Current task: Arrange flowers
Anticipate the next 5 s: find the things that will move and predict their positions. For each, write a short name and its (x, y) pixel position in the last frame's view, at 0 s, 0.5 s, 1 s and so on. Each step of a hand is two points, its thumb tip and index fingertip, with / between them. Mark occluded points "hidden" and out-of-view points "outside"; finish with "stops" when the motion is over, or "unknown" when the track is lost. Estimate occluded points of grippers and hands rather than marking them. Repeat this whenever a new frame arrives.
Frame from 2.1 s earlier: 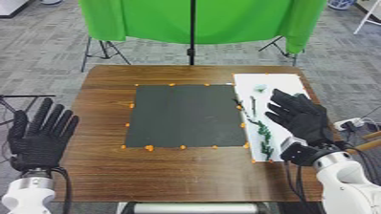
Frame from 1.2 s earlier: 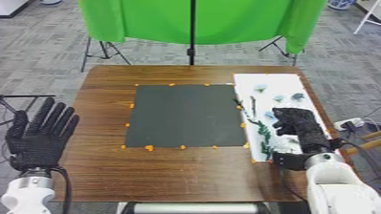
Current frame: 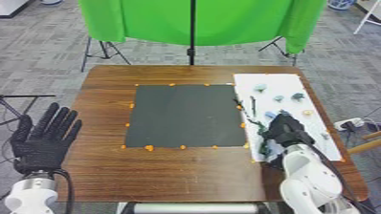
green leafy sprig: (264, 141) (255, 140) (221, 129) (167, 122) hidden (151, 131) stops
left hand: (25, 117)/(55, 105) (24, 118)/(54, 106) (21, 120)/(51, 109) (24, 119)/(53, 109) (29, 116)/(57, 105) (30, 115)/(58, 104) (25, 117)/(54, 105) (22, 118)/(52, 106) (26, 117)/(54, 107) (30, 116)/(58, 106) (33, 117)/(60, 106)
right hand: (261, 135)/(266, 130) (254, 133)/(258, 128) (222, 120)/(225, 116) (166, 116)/(169, 111) (155, 118)/(156, 112) (152, 120)/(152, 112) (159, 121)/(158, 111) (160, 128)/(161, 117) (155, 134)/(157, 122) (149, 136)/(151, 124) (152, 132)/(151, 120)

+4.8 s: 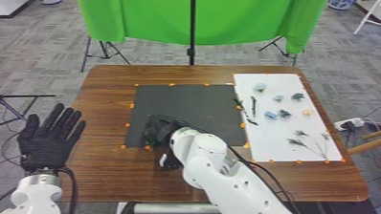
three-headed branching sprig: (310, 144) (310, 144) (310, 144) (309, 144) (309, 144) (303, 139) (273, 117) (233, 120) (191, 130) (183, 128) (184, 130)
left hand: (33, 116)/(61, 105) (32, 119)/(59, 108) (30, 121)/(57, 109) (28, 122)/(55, 110) (27, 122)/(53, 111) (26, 123)/(52, 111) (29, 125)/(54, 113) (42, 123)/(66, 112) (57, 119)/(81, 110) (62, 119)/(85, 111) (61, 121)/(83, 112)
right hand: (146, 138)/(148, 125) (162, 124)/(157, 113) (185, 116)/(173, 105) (230, 126)/(222, 118) (276, 136)/(271, 130) (307, 141)/(305, 137) (280, 125)/(276, 118) (238, 126)/(237, 119) (192, 132)/(194, 124) (181, 130)/(180, 121) (181, 131)/(180, 121)

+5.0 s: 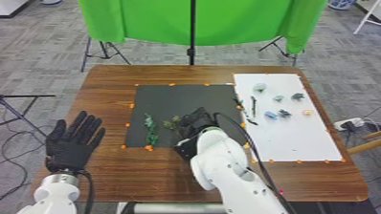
long dark green sprig: (245, 112) (245, 112) (245, 112) (245, 112) (245, 113) (246, 113) (245, 117) (236, 134) (224, 137) (228, 143) (231, 148)
left hand: (61, 121)/(83, 112) (62, 125)/(83, 115) (59, 126)/(80, 116) (58, 126)/(79, 116) (60, 127)/(81, 117) (61, 127)/(82, 118) (62, 127)/(83, 119) (61, 128)/(82, 119) (63, 127)/(83, 119) (61, 128)/(83, 120) (60, 129)/(82, 121)
right hand: (181, 131)/(180, 121) (211, 117)/(203, 106) (230, 111)/(232, 103) (242, 107)/(250, 100) (244, 107)/(250, 100) (246, 107)/(250, 100) (248, 110)/(251, 105) (236, 124)/(238, 119) (217, 128)/(217, 121) (226, 131)/(225, 123) (236, 134)/(233, 125)

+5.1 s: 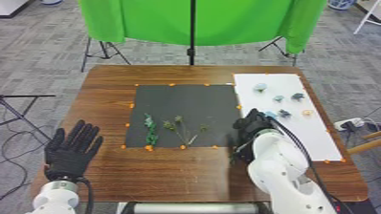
long dark green sprig: (232, 149) (223, 142) (221, 139) (221, 136) (219, 134) (213, 130) (214, 130) (214, 129) (213, 121) (213, 119) (212, 123)
left hand: (60, 130)/(82, 121) (61, 130)/(83, 121) (62, 131)/(83, 122) (62, 131)/(83, 123) (62, 132)/(83, 124) (62, 133)/(83, 125) (61, 134)/(82, 125) (61, 134)/(82, 126) (60, 136)/(81, 128) (58, 139)/(80, 130) (63, 135)/(83, 127)
right hand: (238, 134)/(235, 125) (219, 135)/(214, 126) (214, 137)/(208, 127) (219, 135)/(216, 124) (213, 136)/(207, 127) (209, 137)/(203, 128) (216, 137)/(209, 124) (215, 137)/(208, 127) (215, 137)/(209, 129) (223, 134)/(215, 125) (208, 133)/(205, 123)

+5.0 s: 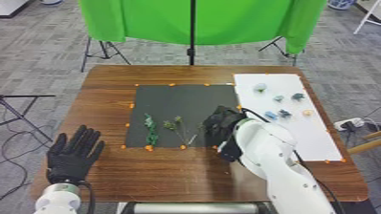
long dark green sprig: (212, 123) (211, 127) (210, 130) (210, 131) (210, 131) (210, 131) (210, 131) hidden hidden hidden (210, 131)
light blue flower: (271, 115) (271, 115) (271, 115) (271, 115) hidden hidden hidden hidden hidden (151, 126) (142, 128)
right hand: (208, 133)/(205, 123) (211, 136)/(205, 128) (213, 138)/(207, 131) (214, 139)/(208, 130) (230, 133)/(227, 123) (250, 124)/(251, 114) (258, 117)/(261, 108) (218, 119)/(218, 111) (177, 122)/(174, 114) (148, 123)/(144, 116) (141, 125)/(136, 117)

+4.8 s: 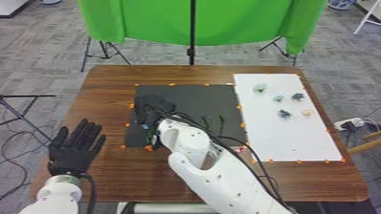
light blue flower: (144, 125) (140, 132) (141, 136) stops
dark blue flower: (285, 114) (285, 114) (285, 114) (285, 114) (285, 114) (285, 114) (267, 111) (193, 98) (163, 105) (151, 115) (152, 116)
left hand: (64, 128)/(85, 120) (64, 128)/(85, 120) (64, 128)/(84, 121) (62, 128)/(82, 120) (59, 128)/(80, 120) (58, 128)/(79, 120) (58, 128)/(79, 120) (64, 129)/(85, 121) (67, 125)/(88, 117) (68, 120)/(88, 112) (63, 125)/(84, 116)
right hand: (142, 122)/(137, 115) (139, 129)/(135, 121) (145, 120)/(148, 108) (194, 119)/(196, 107) (244, 118)/(245, 106) (284, 117)/(283, 108) (269, 113)/(269, 107) (196, 99)/(194, 93) (166, 105)/(163, 97) (152, 113)/(147, 104) (194, 103)/(190, 88)

